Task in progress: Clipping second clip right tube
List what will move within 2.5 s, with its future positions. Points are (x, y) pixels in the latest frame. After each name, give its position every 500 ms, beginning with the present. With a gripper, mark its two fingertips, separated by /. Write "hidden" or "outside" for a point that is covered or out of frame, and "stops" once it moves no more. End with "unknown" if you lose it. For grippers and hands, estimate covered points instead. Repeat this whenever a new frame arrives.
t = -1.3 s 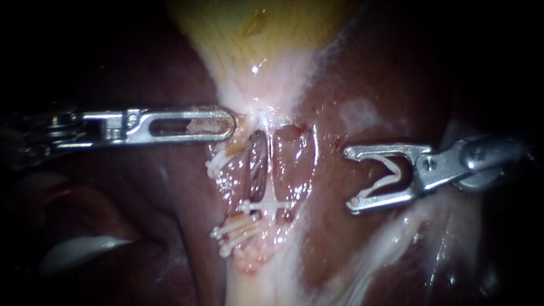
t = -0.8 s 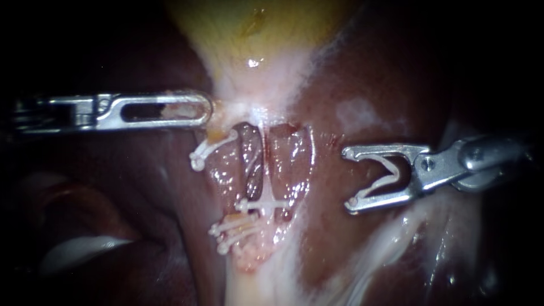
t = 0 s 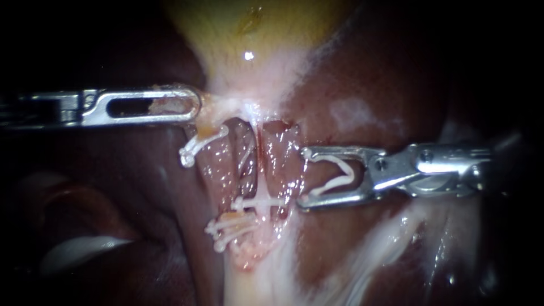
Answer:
white V-shaped surgical clip: (330, 177) (300, 177) (272, 182) (261, 196) (257, 200) (254, 203)
right gripper: (303, 153)/(298, 203) (278, 157)/(269, 201) (258, 162)/(244, 204) (235, 182)/(234, 220) (228, 193)/(227, 214) (222, 201)/(221, 208)

